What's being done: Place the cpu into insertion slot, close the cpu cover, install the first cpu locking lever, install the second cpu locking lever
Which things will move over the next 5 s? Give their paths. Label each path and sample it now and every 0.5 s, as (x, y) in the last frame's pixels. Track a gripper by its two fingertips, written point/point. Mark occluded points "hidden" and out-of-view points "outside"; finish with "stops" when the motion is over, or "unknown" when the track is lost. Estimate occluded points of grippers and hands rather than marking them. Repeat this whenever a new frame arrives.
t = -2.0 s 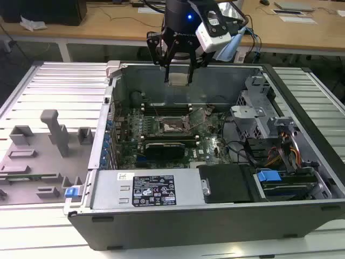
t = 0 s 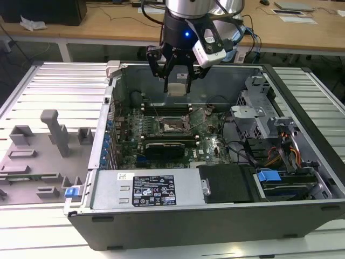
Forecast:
square silver CPU: (177, 90) (176, 93) (176, 97) (176, 100) (176, 102) (176, 102) (176, 103) (176, 103) stops
gripper: (186, 92)/(167, 91) (185, 97)/(167, 96) (185, 100)/(167, 100) (185, 103)/(167, 101) (185, 104)/(168, 101) (186, 105)/(169, 100) (186, 105)/(169, 100) (186, 106)/(170, 100) (186, 107)/(171, 99) (186, 109)/(173, 100) (185, 111)/(174, 101)

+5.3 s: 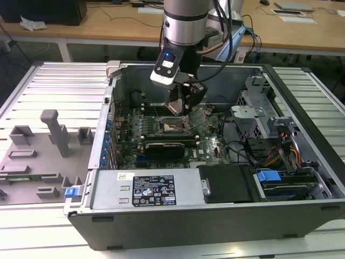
square silver CPU: (176, 106) (176, 108) (176, 111) (176, 112) (176, 113) (176, 114) (176, 115) (176, 114) (176, 114) (175, 116) (175, 117)
gripper: (185, 113)/(175, 102) (184, 116)/(176, 104) (184, 118)/(177, 106) (182, 120)/(178, 108) (182, 122)/(179, 110) (181, 122)/(179, 110) (181, 122)/(178, 111) (180, 123)/(178, 111) (179, 122)/(177, 111) (178, 124)/(176, 113) (177, 126)/(176, 115)

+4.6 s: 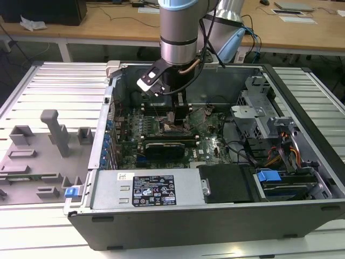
square silver CPU: (175, 116) (175, 118) (174, 119) (174, 121) stops
gripper: (178, 124)/(176, 113) (177, 126)/(176, 115) (177, 127)/(175, 116) (175, 128)/(174, 117) stops

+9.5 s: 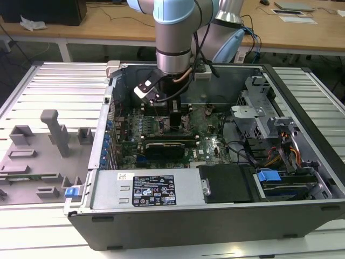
gripper: (174, 131)/(173, 119) (174, 130)/(173, 118) (174, 129)/(173, 118) (174, 124)/(174, 124) (174, 124)/(174, 124) (175, 120)/(175, 120) (175, 115)/(175, 115) (176, 114)/(176, 114) stops

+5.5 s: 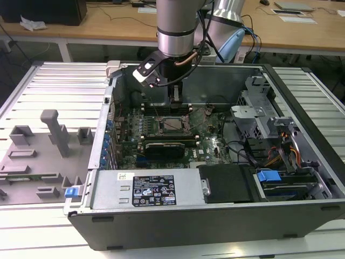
gripper: (174, 113)/(174, 112) (174, 112)/(174, 112) (177, 111)/(177, 111) (184, 112)/(184, 112) (189, 112)/(189, 112) (197, 113)/(197, 113) (201, 112)/(201, 112) (204, 112)/(204, 111) (208, 112)/(208, 111) (210, 112)/(210, 112) (211, 112)/(211, 112)

